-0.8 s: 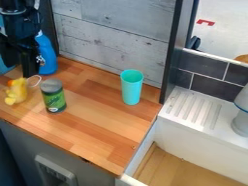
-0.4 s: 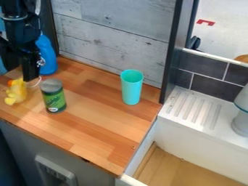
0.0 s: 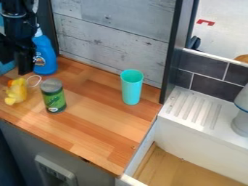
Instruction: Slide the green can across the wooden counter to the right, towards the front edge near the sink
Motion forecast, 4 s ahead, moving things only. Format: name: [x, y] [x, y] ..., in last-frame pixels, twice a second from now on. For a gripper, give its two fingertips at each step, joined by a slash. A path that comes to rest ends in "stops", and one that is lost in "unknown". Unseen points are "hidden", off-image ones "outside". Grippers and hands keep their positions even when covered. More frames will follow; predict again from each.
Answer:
green can: [53, 96] [55, 97] [64, 100] [77, 108] [96, 122] [102, 125] [105, 127] stops
black robot gripper: [6, 62]/[25, 73] [13, 67]/[31, 79] [32, 76]/[48, 87] [54, 89]/[68, 100] [72, 103]/[86, 115] [72, 92]/[88, 102] [55, 69]/[73, 76] [17, 32]/[38, 39] [5, 23]/[27, 30]

